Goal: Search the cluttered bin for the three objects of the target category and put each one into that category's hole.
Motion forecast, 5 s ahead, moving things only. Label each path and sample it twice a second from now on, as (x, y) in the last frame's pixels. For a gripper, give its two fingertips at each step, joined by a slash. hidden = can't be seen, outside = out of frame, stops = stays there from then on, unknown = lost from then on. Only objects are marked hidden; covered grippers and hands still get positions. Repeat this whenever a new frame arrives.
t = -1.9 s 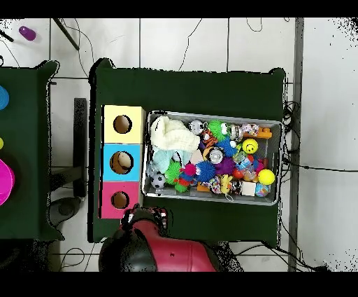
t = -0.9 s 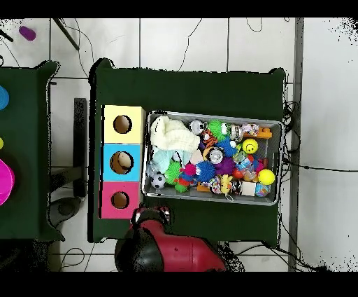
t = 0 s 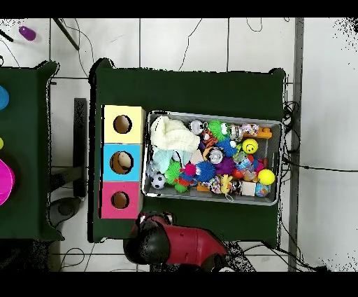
gripper: (151, 214)/(163, 213) (153, 217)/(165, 216) (159, 199)/(171, 198) (167, 177)/(179, 175) (172, 167)/(183, 163) (169, 173)/(180, 168) (172, 178)/(182, 173) (188, 179)/(199, 175) (191, 185)/(202, 183) (200, 179)/(211, 178) (208, 170)/(219, 171)

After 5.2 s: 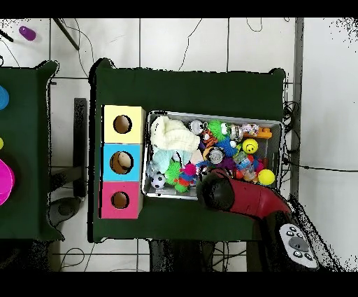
round silver clock: (215, 155) (215, 155) (215, 155) hidden hidden hidden hidden hidden hidden hidden (211, 147)
orange striped tiger toy: (209, 138) (209, 138) (209, 138) (209, 138) (208, 136) (207, 134) (206, 133) stops
gripper: (211, 167)/(222, 167) (212, 155)/(223, 156) (208, 152)/(218, 152) (213, 144)/(223, 145) (212, 141)/(223, 142) (210, 139)/(220, 140) (208, 137)/(218, 139) (205, 132)/(215, 134) (210, 130)/(221, 132) (214, 128)/(224, 130) (206, 125)/(216, 127)

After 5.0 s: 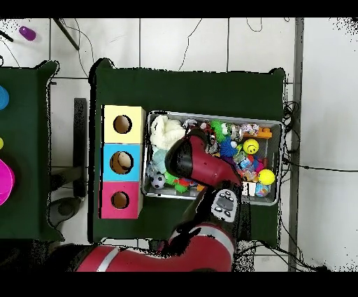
gripper: (205, 125)/(216, 127) (194, 125)/(205, 127) (215, 138)/(225, 141) (219, 146)/(229, 150) (212, 145)/(222, 149) (210, 144)/(220, 148) (212, 144)/(222, 148) (214, 140)/(224, 144) (213, 141)/(222, 145) (211, 136)/(221, 141) (212, 131)/(221, 137)

